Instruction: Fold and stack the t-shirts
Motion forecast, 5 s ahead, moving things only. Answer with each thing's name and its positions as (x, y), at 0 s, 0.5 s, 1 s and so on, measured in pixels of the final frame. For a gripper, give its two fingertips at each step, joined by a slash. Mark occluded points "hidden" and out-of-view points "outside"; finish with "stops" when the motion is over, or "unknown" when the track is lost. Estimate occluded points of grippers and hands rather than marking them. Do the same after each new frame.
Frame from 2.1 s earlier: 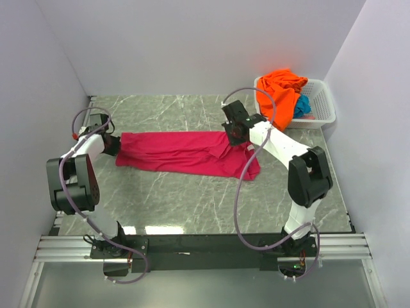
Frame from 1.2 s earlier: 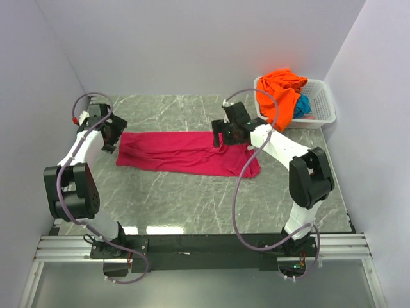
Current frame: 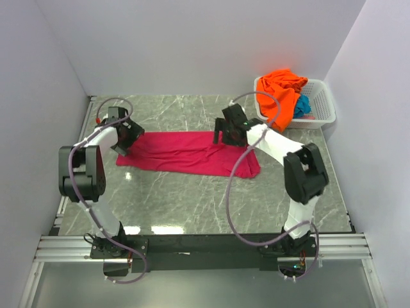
crimson t-shirt: (191, 153) (191, 153) (191, 154) (195, 163) (201, 182) (201, 182) (204, 176) (210, 164) (212, 158) stops
robot's left gripper: (130, 151)/(142, 135) (126, 131)/(138, 115) (135, 149)/(148, 135) (169, 201)/(186, 190) (172, 221)/(194, 212) (149, 189)/(167, 175) (148, 194)/(166, 182) (155, 199)/(172, 187) (173, 214)/(190, 208) (188, 216)/(194, 215) (190, 215)/(190, 215)
robot's right gripper: (216, 142)/(233, 144) (229, 161)/(248, 163) (223, 164)/(241, 166) (214, 139)/(230, 138) (207, 125)/(222, 122) (202, 155)/(220, 152) (201, 166)/(219, 164) (210, 141)/(227, 140) (211, 188)/(228, 183) (217, 214)/(232, 209) (224, 212)/(231, 211)

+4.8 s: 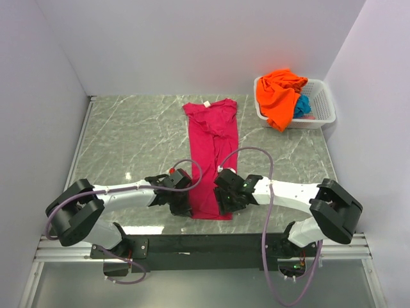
crimson t-shirt: (212, 158) (212, 159) (212, 169) (213, 176) (213, 171) (214, 158) (214, 154) (214, 152) (214, 152) (214, 150) (215, 146)
robot's left gripper: (191, 215)/(191, 215) (189, 215)/(189, 215) (187, 229)/(187, 229) (184, 235)/(184, 235) (189, 220)/(189, 220) (191, 178)/(191, 178) (191, 162)/(191, 162) (187, 154)/(200, 150) (172, 167)/(192, 161) (157, 182)/(177, 174) (164, 185)/(183, 177)
robot's right gripper: (220, 213)/(232, 210) (231, 215)/(231, 215) (234, 229)/(234, 229) (235, 237)/(235, 237) (229, 220)/(229, 220) (231, 185)/(231, 185) (232, 163)/(232, 163) (228, 152)/(236, 153) (214, 165)/(231, 166) (202, 151)/(219, 151) (209, 139)/(226, 142)

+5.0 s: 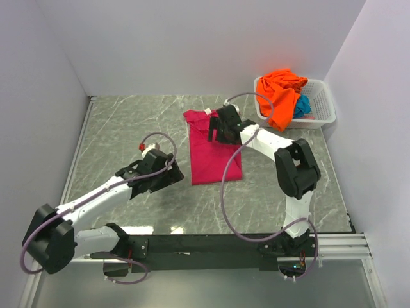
crimson t-shirt: (215, 146) (215, 146) (215, 146) (214, 149) (212, 161) (212, 151) (213, 146) (213, 141) stops
robot's left gripper: (164, 185)/(183, 177) (183, 184)/(200, 179) (192, 184)/(200, 182) (197, 183)/(197, 183) (186, 200)/(186, 200) (188, 162)/(188, 162) (189, 132)/(189, 132) (186, 121)/(190, 119) (176, 131)/(194, 125) (187, 139)/(199, 135) (202, 139)/(202, 139)
robot's right gripper: (209, 140)/(227, 142) (224, 168)/(241, 170) (235, 173)/(243, 175) (235, 180)/(235, 180) (235, 200)/(235, 200) (238, 165)/(238, 165) (240, 137)/(240, 137) (233, 123)/(233, 123) (228, 125)/(243, 131) (232, 136)/(247, 141) (245, 158)/(261, 163)

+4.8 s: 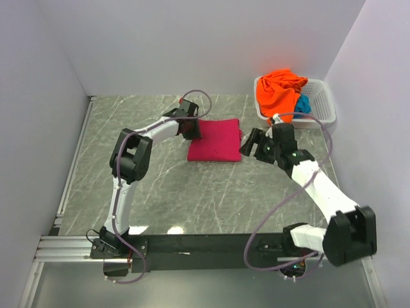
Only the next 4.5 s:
crimson t-shirt: (215, 141) (204, 140) (155, 129) (129, 121) (124, 122) (124, 122) (118, 122) stops
robot's left gripper: (197, 139)/(201, 138) (187, 136)/(187, 136) (135, 120)/(135, 120) (112, 110)/(112, 110) (93, 104)/(113, 105) (118, 99)/(137, 92) (149, 130)/(166, 124) (137, 136)/(154, 128) (133, 138)/(151, 130) (143, 130)/(162, 120)
robot's right gripper: (240, 150)/(255, 155) (250, 169)/(267, 173) (253, 169)/(270, 174) (258, 173)/(275, 178) (262, 175)/(281, 181) (263, 174)/(281, 181) (263, 173)/(282, 180) (263, 173)/(281, 180) (264, 173)/(282, 179) (267, 163)/(286, 170)

